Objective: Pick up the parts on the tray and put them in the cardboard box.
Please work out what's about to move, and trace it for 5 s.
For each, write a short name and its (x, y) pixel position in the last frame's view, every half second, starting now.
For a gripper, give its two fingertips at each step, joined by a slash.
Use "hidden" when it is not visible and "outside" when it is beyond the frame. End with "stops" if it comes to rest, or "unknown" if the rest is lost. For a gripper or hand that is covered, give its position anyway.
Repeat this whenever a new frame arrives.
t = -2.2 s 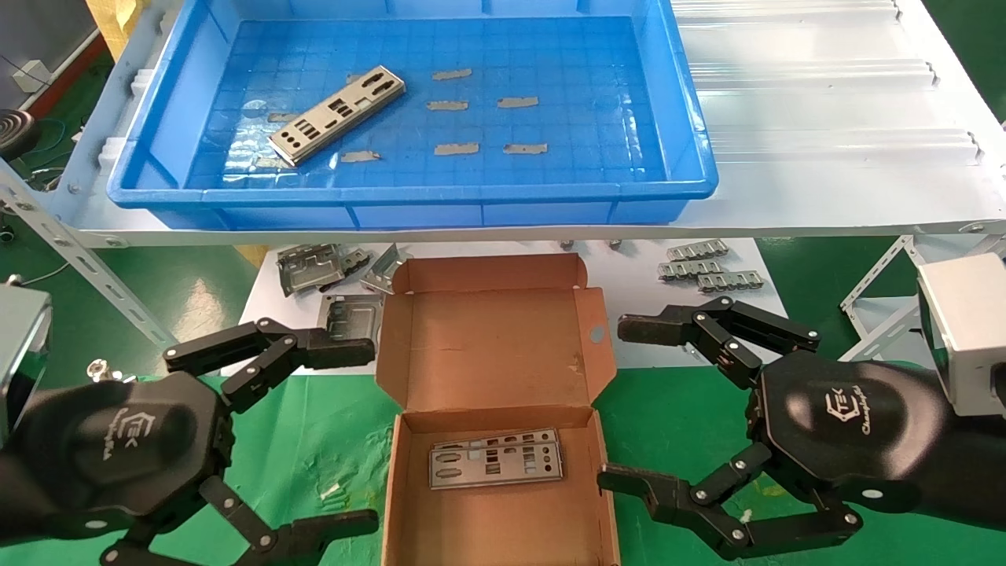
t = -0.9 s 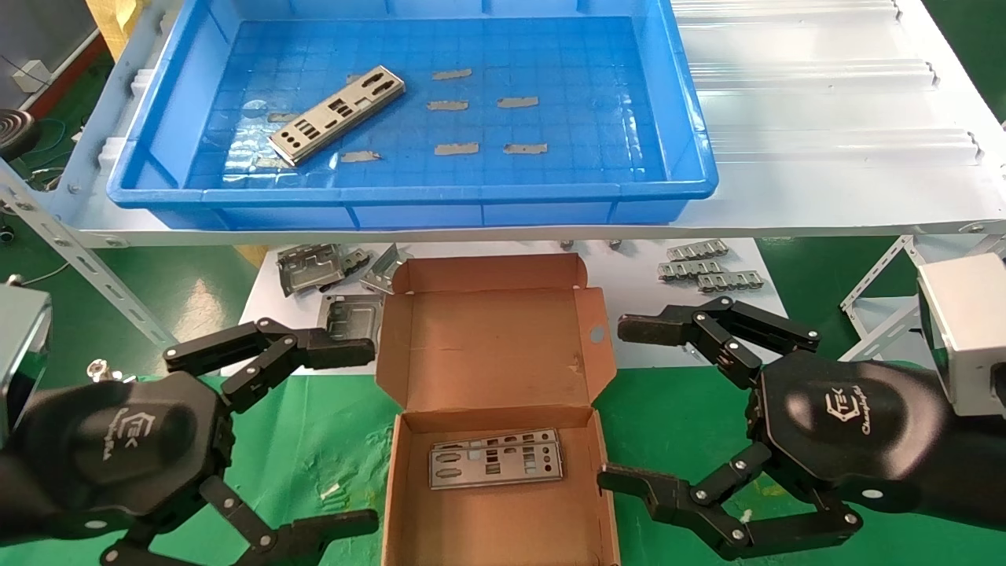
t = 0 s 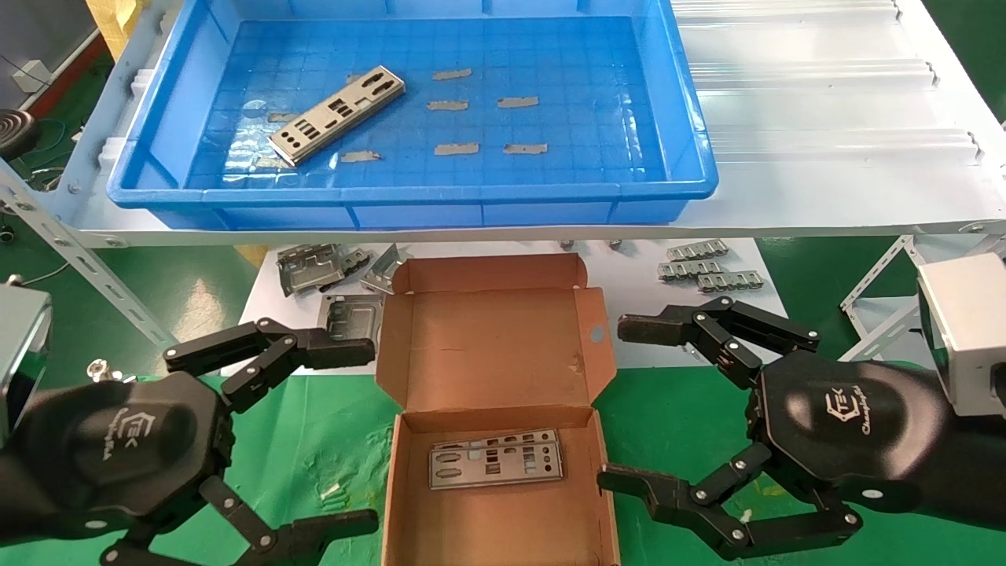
robot's left gripper: (364, 505)/(364, 369) (364, 505)/(364, 369) (364, 505)/(364, 369) (364, 505)/(364, 369) (364, 505)/(364, 369) (364, 505)/(364, 369) (364, 505)/(364, 369) (364, 505)/(364, 369) (364, 505)/(364, 369) (364, 505)/(364, 369) (390, 371)/(375, 261)
robot's right gripper: (607, 477)/(616, 327) (607, 477)/(616, 327) (607, 477)/(616, 327) (607, 477)/(616, 327) (607, 477)/(616, 327) (607, 477)/(616, 327) (606, 477)/(616, 327) (599, 464)/(608, 335) (585, 432)/(592, 356) (581, 402)/(583, 380) (581, 394)/(582, 387)

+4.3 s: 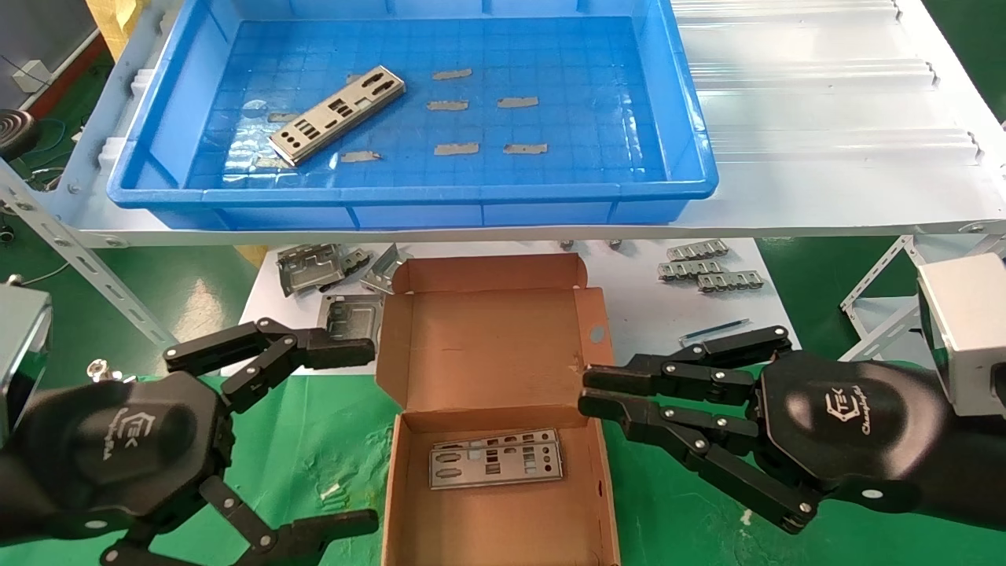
robot's left gripper: (364, 505)/(364, 369) (372, 461)/(366, 332) (416, 218)/(387, 137) (417, 128)/(380, 71) (401, 102)/(357, 53) (392, 90)/(344, 49) (398, 101)/(351, 60) (403, 104)/(358, 66) (401, 98)/(369, 71) (393, 77)/(373, 61) (393, 70)/(374, 54)
robot's right gripper: (582, 411)/(585, 372) (581, 395)/(582, 386) (581, 394)/(582, 387) (581, 394)/(582, 387) (581, 394)/(582, 387) (581, 398)/(583, 384) (583, 422)/(589, 363) (595, 457)/(604, 339) (606, 475)/(615, 328) stops

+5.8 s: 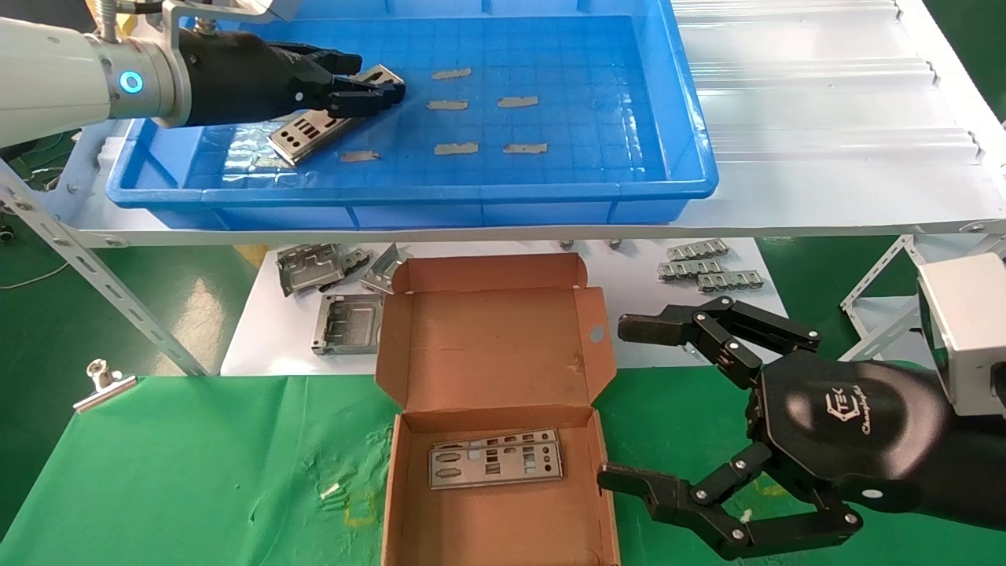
silver metal I/O shield plate: (336, 113) (336, 113) (334, 111) (330, 97) (327, 75) (366, 158) (404, 241) (445, 345) (487, 464) (498, 475) (499, 478)
robot's left gripper: (399, 89)/(374, 69) (402, 90)/(372, 66) (396, 81)/(379, 67) (392, 68)/(383, 61) (397, 42)/(388, 34) (448, 62)/(441, 52) (476, 169)/(473, 156) (499, 356)/(498, 341) (538, 453)/(537, 439) (553, 487)/(551, 473) (554, 488)/(552, 468)

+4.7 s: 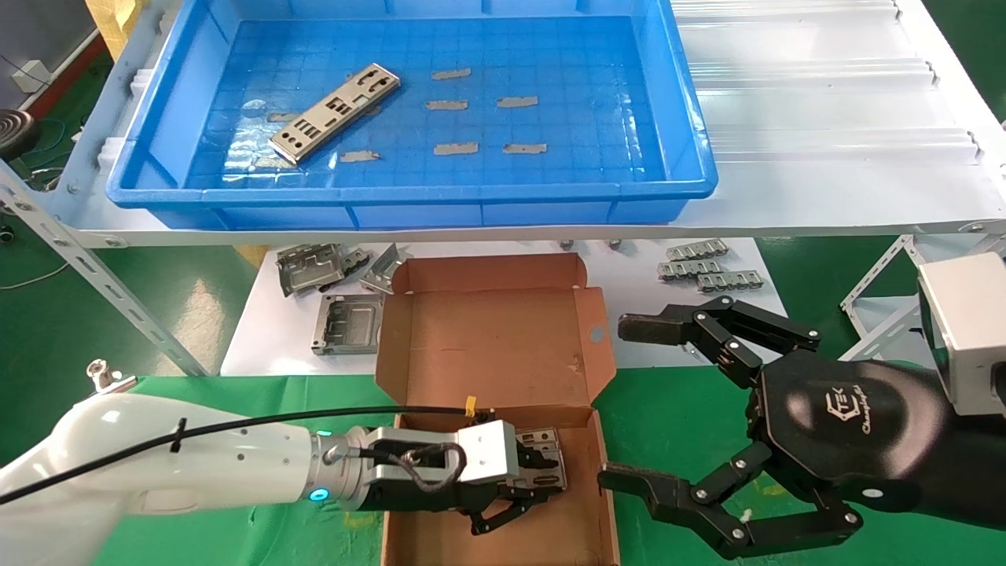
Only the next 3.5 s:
robot's left gripper: (554, 488)/(553, 474) (554, 486)/(551, 459) (561, 493)/(552, 434) (563, 511)/(550, 426) (539, 496)/(525, 406) (496, 478)/(482, 383) (445, 474)/(434, 368) (388, 491)/(383, 365)

